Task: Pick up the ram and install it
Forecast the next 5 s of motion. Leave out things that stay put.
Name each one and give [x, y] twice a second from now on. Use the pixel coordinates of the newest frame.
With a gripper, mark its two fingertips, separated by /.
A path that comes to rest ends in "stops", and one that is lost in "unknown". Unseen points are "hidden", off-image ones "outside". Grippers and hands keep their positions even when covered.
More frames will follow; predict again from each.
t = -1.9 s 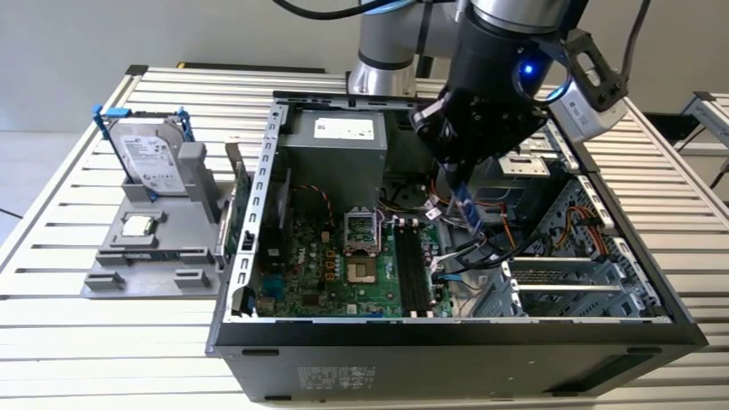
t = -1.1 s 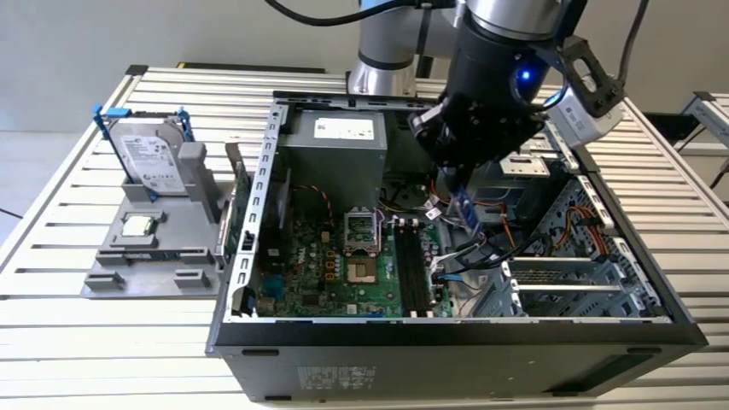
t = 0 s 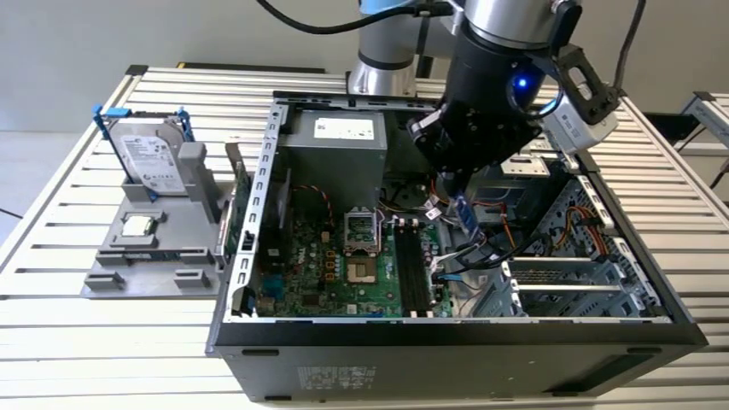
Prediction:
RAM stick: [462, 212] [462, 213] [460, 215] [459, 218] [459, 219] [458, 221] [458, 222] [457, 224] stops
gripper: [454, 190]/[454, 190] [453, 192]/[453, 192] [453, 194]/[453, 194] [452, 196]/[452, 196] [451, 197]/[451, 197] [451, 199]/[451, 199] [451, 201]/[451, 201] [450, 202]/[450, 202] stops

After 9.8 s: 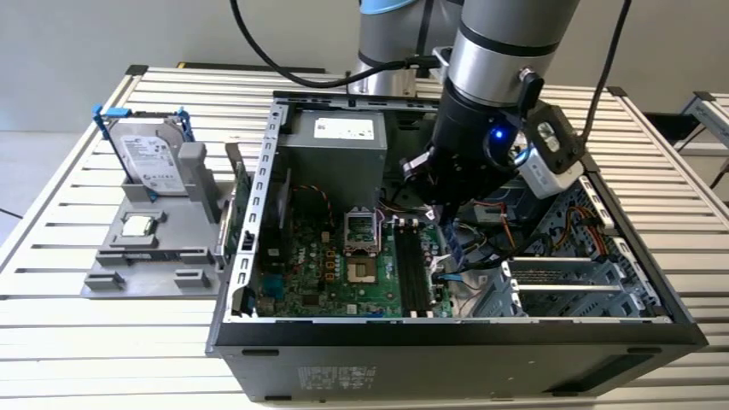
RAM stick: [449, 240] [448, 241] [447, 242] [447, 243] [446, 243] [445, 245] [443, 247] [441, 249] [439, 251] stops
gripper: [444, 220]/[444, 220] [444, 220]/[444, 220] [443, 221]/[443, 221] [443, 222]/[443, 222] [442, 222]/[442, 222] [441, 224]/[441, 224] [439, 226]/[439, 226] [438, 228]/[438, 228] [437, 230]/[437, 230] stops

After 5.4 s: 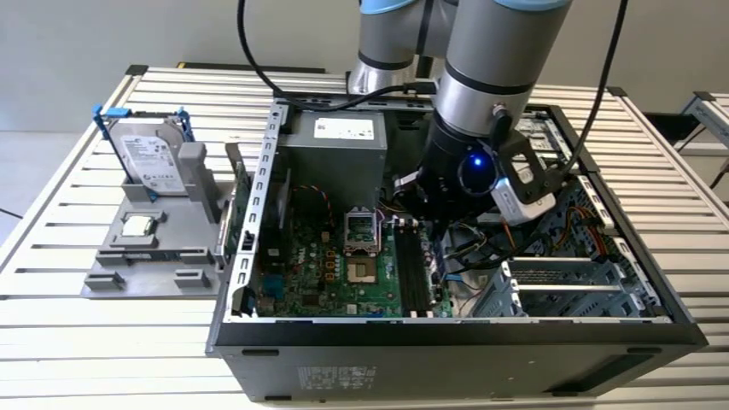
RAM stick: [437, 256] [436, 257] [435, 260] [435, 262] [435, 263] [434, 266] [432, 269] [432, 270] stops
gripper: [435, 236]/[435, 236] [435, 237]/[435, 237] [434, 239]/[434, 239] [433, 241]/[433, 241] [433, 242]/[433, 242] [431, 246]/[431, 246] [430, 248]/[430, 248] [430, 250]/[430, 250] stops

